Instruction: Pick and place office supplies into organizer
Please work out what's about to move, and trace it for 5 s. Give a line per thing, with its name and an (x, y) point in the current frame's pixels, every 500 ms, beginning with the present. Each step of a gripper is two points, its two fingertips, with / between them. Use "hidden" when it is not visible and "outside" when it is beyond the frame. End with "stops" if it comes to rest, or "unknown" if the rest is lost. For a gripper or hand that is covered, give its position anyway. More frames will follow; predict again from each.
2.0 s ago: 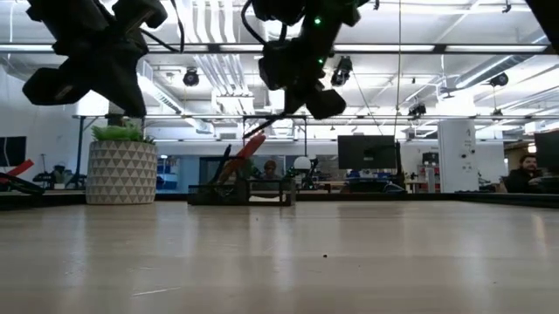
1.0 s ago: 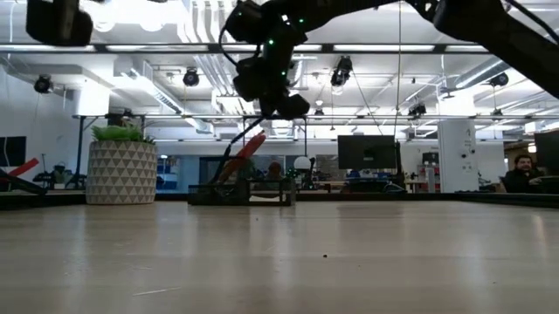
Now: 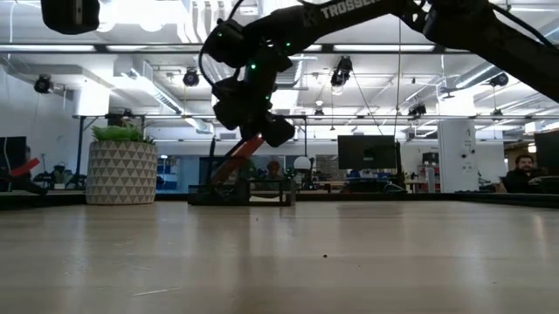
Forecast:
black pen: (231, 154) (227, 159) (223, 163) stops
robot's left gripper: outside outside outside outside outside outside outside (139, 8)/(139, 8) (123, 28)/(123, 28) (117, 26)/(117, 26) (115, 26)/(115, 26)
robot's right gripper: (247, 139)/(246, 138) (246, 138)/(239, 131) (253, 96)/(251, 86) (258, 32)/(262, 36) outside/(324, 6) outside outside outside outside outside outside

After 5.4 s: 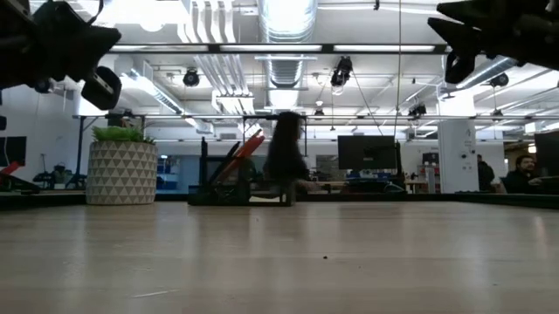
robot's left gripper: (120, 43)/(120, 43) (133, 81)/(133, 81) (137, 103)/(137, 103) (142, 95)/(142, 95) stops
robot's right gripper: (435, 6)/(428, 17) (438, 27)/(430, 36) (435, 44)/(428, 52) (429, 59)/(422, 68) (441, 47)/(433, 55) (467, 12)/(455, 22) outside outside outside outside outside

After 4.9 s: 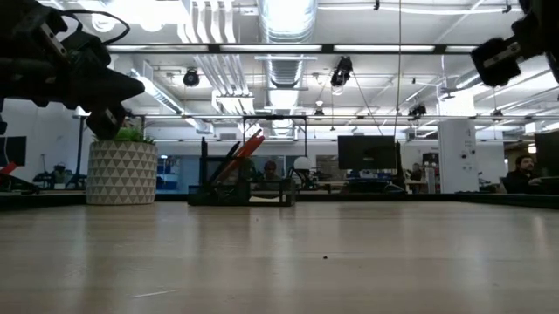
robot's right gripper: outside (490, 36)/(478, 42) stops

